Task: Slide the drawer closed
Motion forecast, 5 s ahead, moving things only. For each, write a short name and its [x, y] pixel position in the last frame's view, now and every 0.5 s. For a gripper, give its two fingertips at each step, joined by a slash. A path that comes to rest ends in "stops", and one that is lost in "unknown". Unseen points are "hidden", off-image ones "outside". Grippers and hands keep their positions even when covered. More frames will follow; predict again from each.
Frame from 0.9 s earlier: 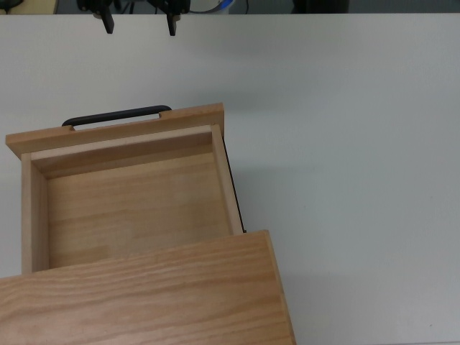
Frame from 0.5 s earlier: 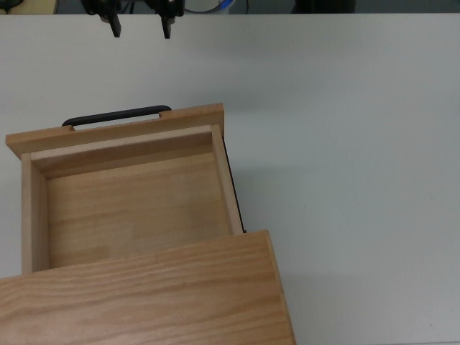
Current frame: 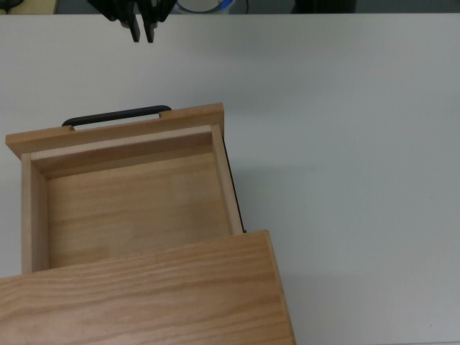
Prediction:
wooden drawer with black handle: [128, 190] [128, 190] [128, 190] [130, 211] [133, 239] [136, 277] [140, 312] [141, 324] stops
gripper: [137, 39]/[152, 40] [136, 65]/[137, 65] [134, 112]/[134, 112] [137, 147]/[138, 147] [137, 179]/[138, 180] [138, 211]/[138, 211] [147, 235]/[147, 235] [150, 241]/[151, 241] [139, 176]/[140, 176] [154, 87]/[154, 87] [143, 69]/[146, 69]

